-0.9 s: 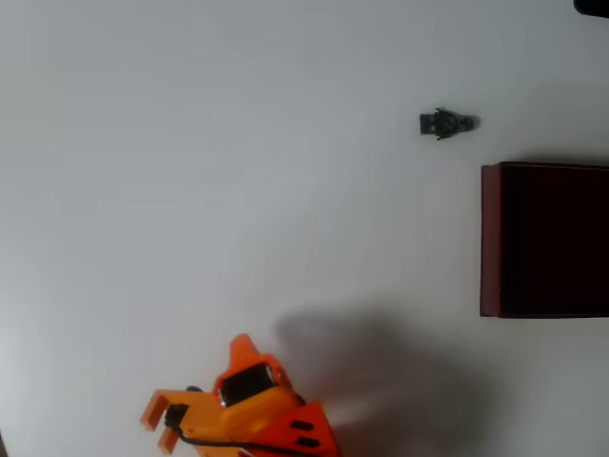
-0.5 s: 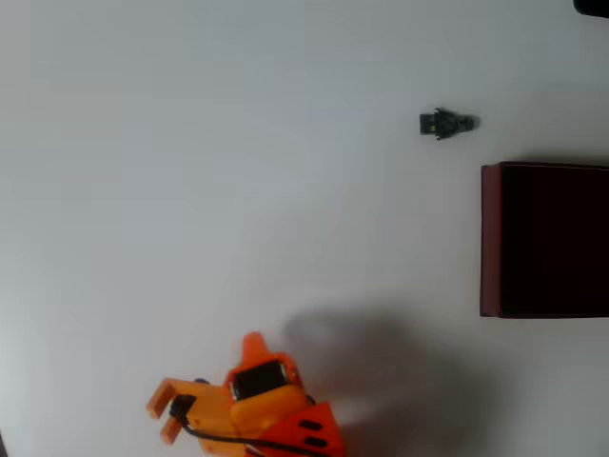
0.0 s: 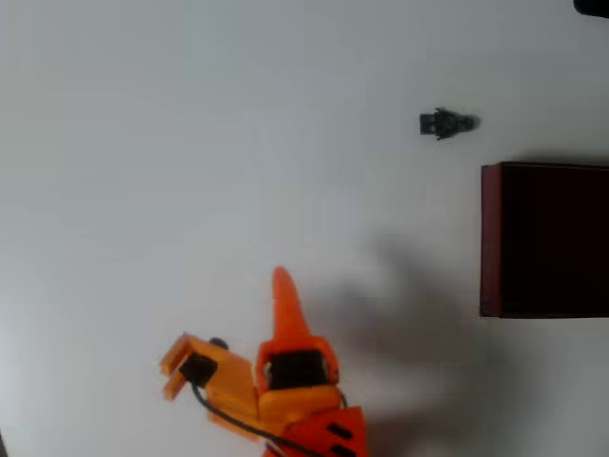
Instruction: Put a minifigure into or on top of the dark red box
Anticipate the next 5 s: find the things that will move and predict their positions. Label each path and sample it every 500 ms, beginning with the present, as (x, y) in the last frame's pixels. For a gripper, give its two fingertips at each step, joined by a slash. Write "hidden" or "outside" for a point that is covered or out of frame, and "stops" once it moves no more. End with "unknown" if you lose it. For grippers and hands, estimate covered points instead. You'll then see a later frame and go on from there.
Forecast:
black minifigure: (447, 124) (447, 124) (447, 124) hidden (447, 70) hidden hidden hidden (441, 86) hidden hidden
gripper: (283, 302)/(284, 271) (344, 212)/(343, 171) (402, 149)/(399, 116) (454, 138)/(452, 108) (462, 134)/(460, 106) (466, 117)/(463, 87) (441, 70)/(439, 41) (440, 85)/(438, 59) (434, 106)/(434, 106) (462, 139)/(467, 126) (446, 105)/(479, 82)

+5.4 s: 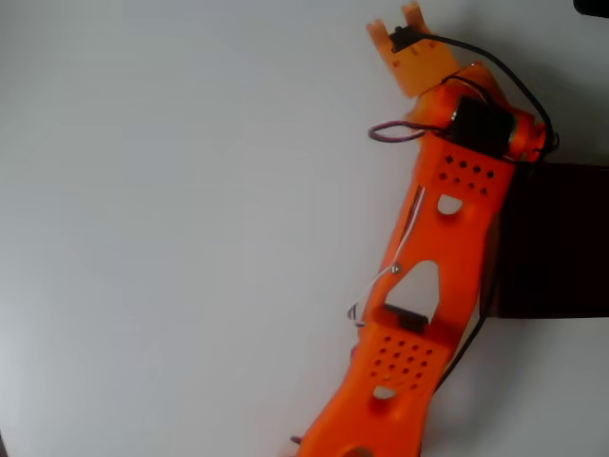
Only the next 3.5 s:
gripper: (438, 107)/(472, 87) (428, 113)/(451, 99) (428, 114)/(435, 109) (561, 191)/(570, 188) (549, 239)/(571, 234) (557, 238)/(577, 226) (315, 263)/(315, 263) (169, 367)/(169, 367)

